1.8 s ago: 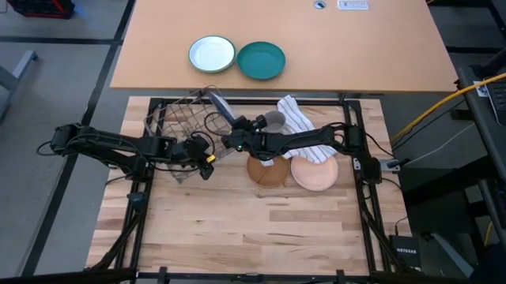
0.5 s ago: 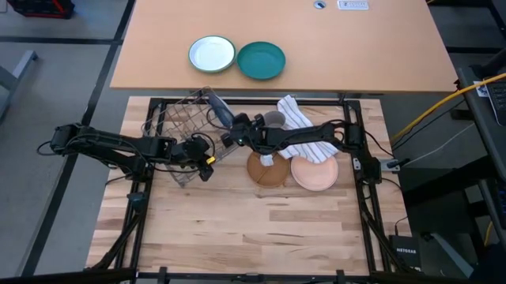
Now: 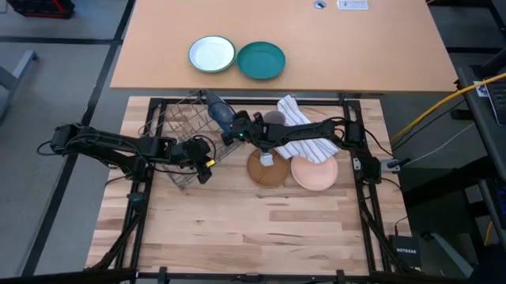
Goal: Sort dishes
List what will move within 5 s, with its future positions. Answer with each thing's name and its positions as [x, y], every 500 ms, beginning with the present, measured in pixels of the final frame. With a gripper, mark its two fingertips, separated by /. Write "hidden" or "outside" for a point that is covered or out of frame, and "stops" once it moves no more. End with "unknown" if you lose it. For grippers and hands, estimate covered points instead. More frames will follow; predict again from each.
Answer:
robot's right gripper: [231, 125]/[234, 123] [229, 127]/[234, 124] [227, 128]/[235, 123] [228, 128]/[235, 122] [228, 133]/[235, 127] [232, 128]/[238, 121] [231, 124]/[238, 115] [224, 128]/[229, 117] [226, 151]/[226, 139] [245, 183]/[243, 171] [254, 194]/[250, 183]

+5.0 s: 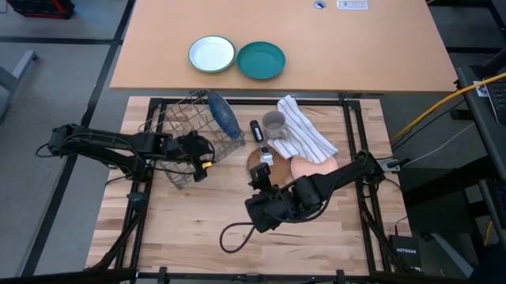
pink plate: [315, 169] [315, 169] [315, 169] [315, 169] [315, 169] [315, 169] [315, 169] [316, 169] [320, 172] [305, 182] [291, 191]
robot's left gripper: [214, 153]/[216, 161] [222, 153]/[223, 162] [232, 172]/[231, 182] [256, 193]/[254, 204] [258, 209]/[255, 219] [259, 208]/[256, 218] [259, 208]/[256, 218] [259, 208]/[256, 218] [259, 208]/[256, 218] [257, 209]/[254, 219] [256, 213]/[252, 222]
robot's right gripper: [254, 194]/[250, 183] [269, 191]/[265, 180] [281, 209]/[278, 198] [306, 190]/[304, 179] [315, 183]/[320, 173] [313, 192]/[317, 183] [315, 192]/[318, 183] [317, 190]/[319, 183] [312, 193]/[313, 192] [296, 207]/[296, 205] [282, 216]/[282, 214]

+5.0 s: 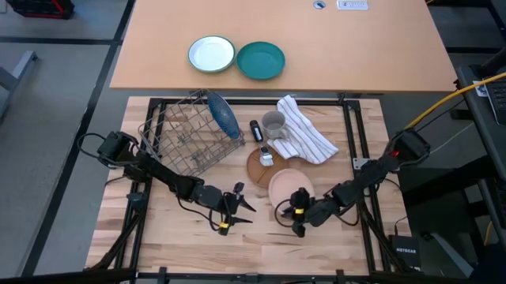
pink plate: [291, 191] [281, 204] [278, 208] [276, 208] [276, 207] [276, 207] [277, 207] [281, 207] [285, 207] stops
robot's left gripper: [256, 213]/[252, 222] [254, 213]/[250, 223] [254, 213]/[250, 223] [254, 213]/[250, 223] [251, 221]/[247, 230] [252, 222]/[248, 230] [257, 220]/[253, 228] [259, 210]/[255, 217] [264, 210]/[259, 217] stops
robot's right gripper: [282, 216]/[282, 214] [278, 231]/[278, 230] [276, 235]/[276, 235] [274, 234]/[274, 234] [271, 230]/[271, 230] [270, 230]/[270, 230] [269, 231]/[269, 231] [269, 230]/[269, 230] [270, 230]/[270, 230] [270, 230]/[270, 230] [300, 205]/[300, 204]

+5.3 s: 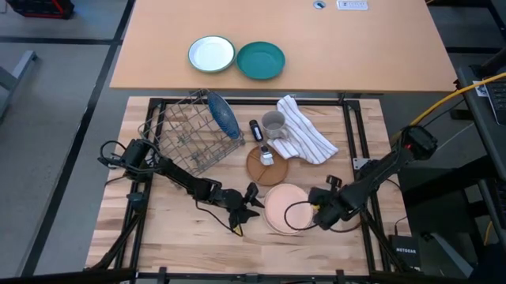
pink plate: [288, 207] [285, 207] [276, 208] [269, 208] [267, 204] [266, 204] stops
pale grey plate: [288, 211] [285, 211] [276, 212] [269, 211] [267, 208] [266, 208] stops
robot's left gripper: [265, 208]/[260, 214] [265, 208]/[260, 214] [260, 210]/[255, 216] [253, 216]/[251, 219] [252, 223]/[251, 223] [252, 223]/[251, 223] [252, 222]/[251, 223] [251, 222]/[251, 223] [251, 222]/[251, 222] [252, 222]/[251, 224] [254, 224]/[251, 230]
robot's right gripper: [318, 201]/[319, 200] [313, 208]/[313, 208] [304, 207]/[304, 207] [296, 205]/[296, 205] [295, 208]/[295, 208] [293, 219]/[293, 219] [292, 225]/[290, 218] [289, 225]/[285, 219] [284, 222]/[280, 216] [278, 222]/[278, 221] [275, 230]/[274, 230]

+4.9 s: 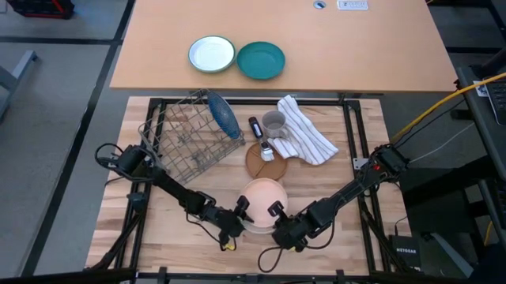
pink plate: [263, 202] [261, 209] [261, 210] [262, 213] [262, 213] [263, 211] [262, 211] [259, 214] [257, 213] [254, 209] [252, 201]
pale grey plate: [263, 209] [261, 215] [261, 216] [262, 219] [262, 218] [263, 218] [262, 218] [259, 220] [257, 222] [256, 222] [260, 219]
robot's left gripper: [254, 221]/[251, 227] [254, 225]/[250, 233] [249, 235]/[246, 243] [249, 234]/[246, 242] [245, 222]/[241, 229] [245, 219]/[241, 225] [244, 219]/[240, 224] [241, 219]/[237, 223] [239, 224]/[235, 228] [237, 226]/[237, 227] [238, 220]/[238, 220]
robot's right gripper: [275, 229]/[274, 228] [275, 235]/[274, 234] [276, 234]/[276, 233] [278, 237]/[277, 236] [278, 237]/[278, 236] [278, 237]/[277, 236] [278, 237]/[277, 236] [276, 239]/[275, 239] [271, 239]/[271, 239] [270, 240]/[269, 239] [280, 236]/[279, 236]

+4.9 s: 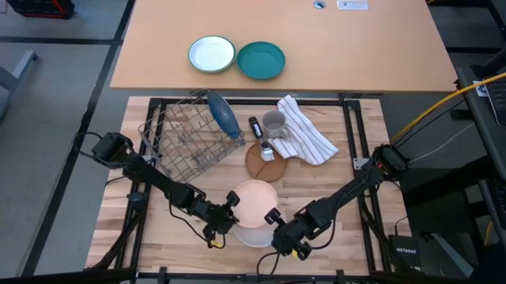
pink plate: [254, 204] [246, 194] [228, 174] [210, 156] [197, 145] [211, 163] [218, 194] stops
pale grey plate: [258, 222] [266, 209] [252, 183] [242, 132] [230, 106] [227, 112] [227, 114] [225, 117] stops
robot's left gripper: [239, 222]/[238, 222] [235, 217]/[235, 217] [222, 202]/[222, 202] [212, 181]/[212, 181] [205, 169]/[205, 169] [215, 185]/[215, 185] [219, 218]/[219, 218] [222, 218]/[222, 220] [227, 217]/[226, 226] [226, 190]/[226, 198] [190, 124]/[195, 132]
robot's right gripper: [276, 239]/[275, 238] [284, 227]/[283, 227] [270, 200]/[269, 200] [261, 146]/[261, 146] [251, 119]/[251, 119] [251, 122]/[251, 122] [251, 123]/[251, 123] [249, 126]/[249, 126] stops

